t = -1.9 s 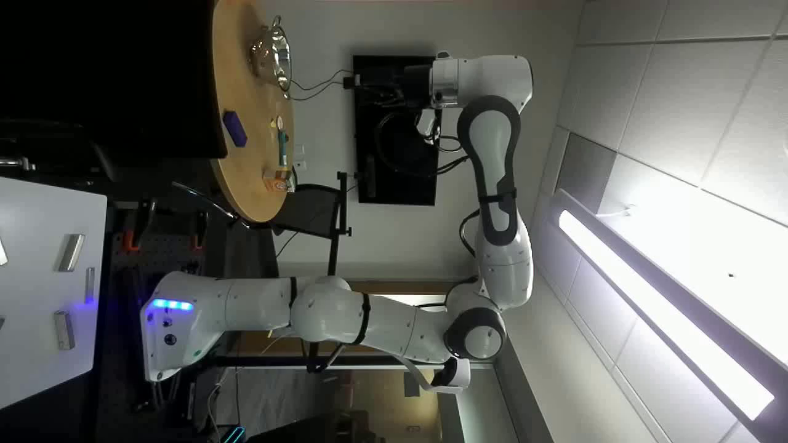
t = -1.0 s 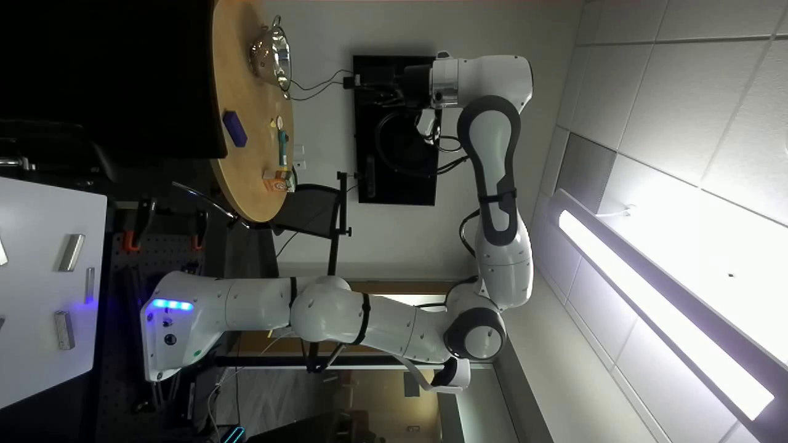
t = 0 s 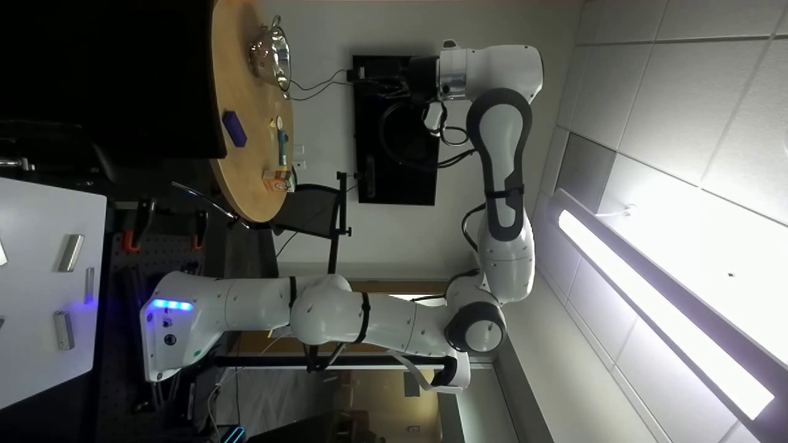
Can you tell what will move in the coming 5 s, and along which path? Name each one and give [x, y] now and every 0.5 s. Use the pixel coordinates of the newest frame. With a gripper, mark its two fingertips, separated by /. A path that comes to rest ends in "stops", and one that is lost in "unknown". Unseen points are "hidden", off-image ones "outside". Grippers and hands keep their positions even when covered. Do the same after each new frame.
gripper: [363, 87]/[349, 75] [359, 73]/[345, 63] [342, 74]/[327, 69] [322, 77]/[301, 65] [297, 82]/[271, 67] [276, 82]/[248, 70] [255, 88]/[223, 79] [241, 88]/[206, 81] [224, 93]/[186, 86] [220, 96]/[181, 87] [216, 95]/[190, 88]

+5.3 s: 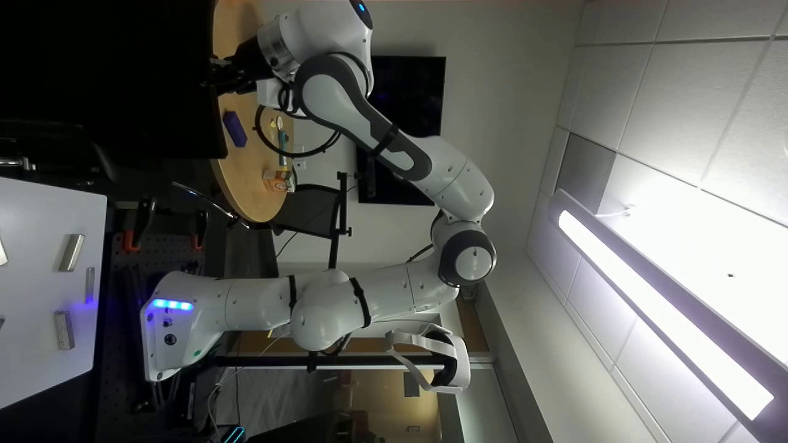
black office chair: [101, 81] [101, 81] [109, 82] [133, 93] [144, 101] stops
gripper: [211, 91]/[196, 87] [201, 89]/[198, 89] [204, 92]/[202, 91] [234, 109]/[232, 107] [247, 121]/[245, 119] [247, 121]/[245, 119] [262, 114]/[245, 104] [308, 77]/[286, 59] [355, 76]/[337, 46] [370, 98]/[355, 66] [375, 116]/[362, 87]

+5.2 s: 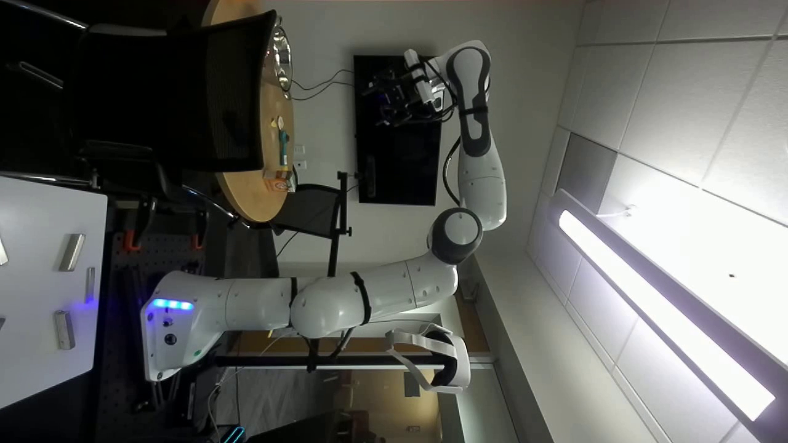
gripper: [374, 122]/[363, 93] [363, 139]/[353, 117] [353, 144]/[348, 128] [343, 140]/[342, 122] [341, 140]/[341, 121] [333, 138]/[335, 121] [316, 143]/[318, 129] [305, 149]/[304, 137] [295, 140]/[296, 126] [289, 136]/[293, 121] [278, 144]/[281, 129]

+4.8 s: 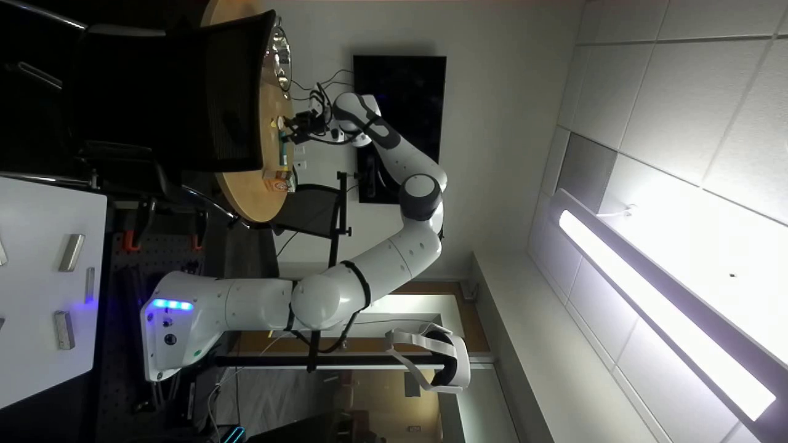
gripper: [283, 140]/[286, 125] [273, 146]/[276, 131] [266, 147]/[268, 130] [258, 149]/[260, 133] [252, 152]/[253, 136] [250, 153]/[251, 135] [248, 152]/[248, 134] [244, 146]/[245, 129] [241, 142]/[243, 125] stops

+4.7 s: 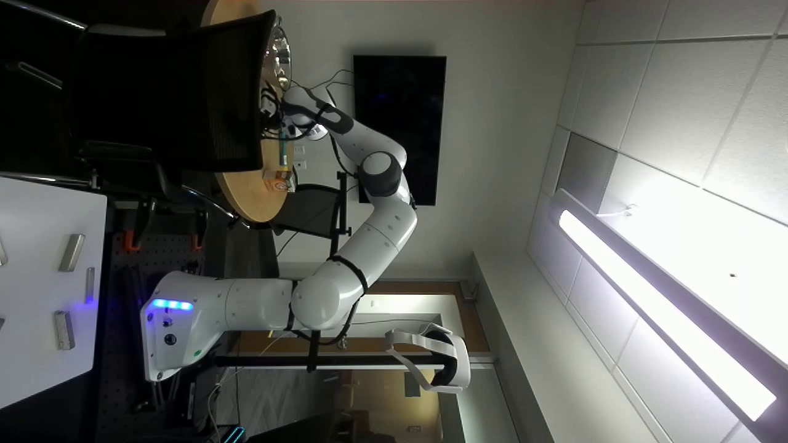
blue whiteboard eraser: hidden hidden [262, 112] [289, 84] [304, 59] [309, 33] [316, 6] hidden hidden hidden hidden
gripper: [239, 137]/[240, 127] [246, 137]/[248, 127] [265, 123]/[268, 113] [292, 95]/[296, 85] [305, 72]/[310, 59] [311, 43]/[316, 25] [318, 17]/outside outside outside outside outside

